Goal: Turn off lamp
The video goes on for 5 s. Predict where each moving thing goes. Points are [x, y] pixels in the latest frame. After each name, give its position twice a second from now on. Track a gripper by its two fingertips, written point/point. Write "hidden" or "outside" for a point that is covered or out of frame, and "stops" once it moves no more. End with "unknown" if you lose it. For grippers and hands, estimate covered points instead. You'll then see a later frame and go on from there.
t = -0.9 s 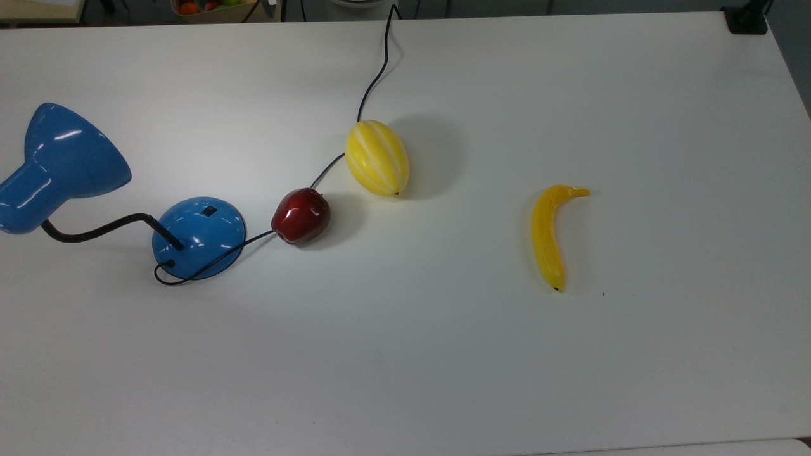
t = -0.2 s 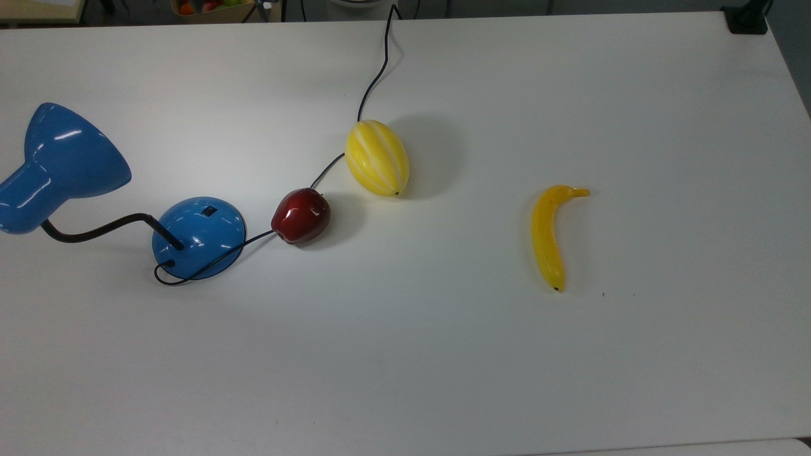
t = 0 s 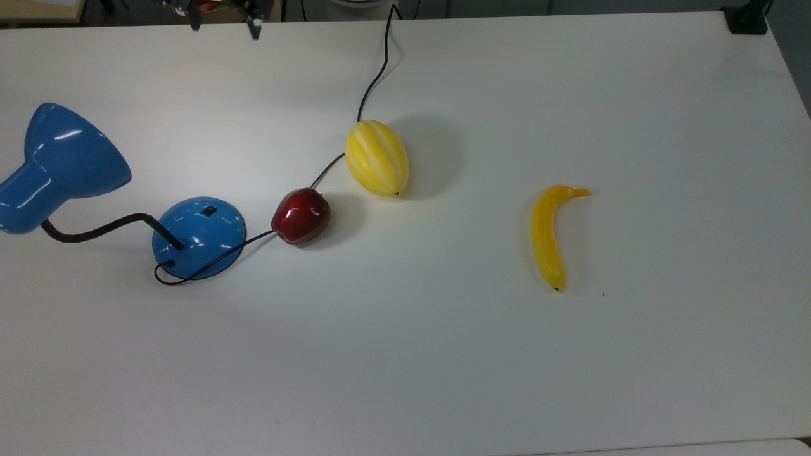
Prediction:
gripper: [196, 27]/[252, 35] [176, 110]/[179, 111] [156, 154]/[156, 155] [168, 181]/[169, 181] [188, 200]/[188, 200] [205, 207]/[205, 208] [206, 204]/[207, 204] [208, 202]/[209, 202] [208, 202]/[209, 202] [202, 206]/[203, 206] [223, 210]/[223, 211]

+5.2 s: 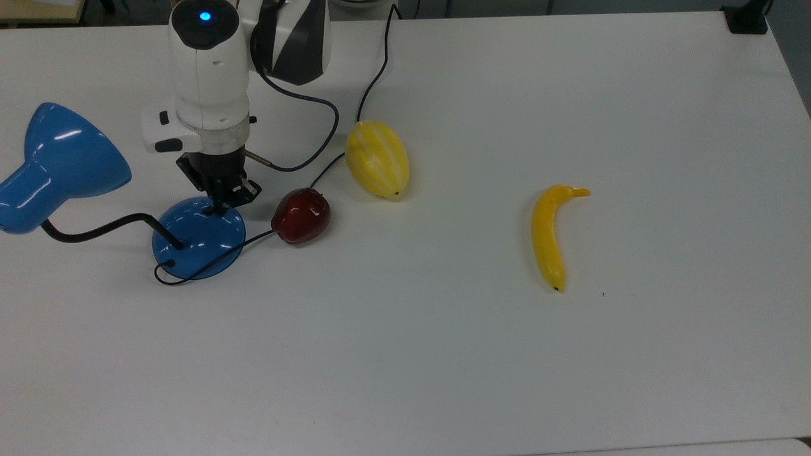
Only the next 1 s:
gripper: [223, 210]/[224, 211] [223, 205]/[223, 205] [228, 111]/[246, 118]

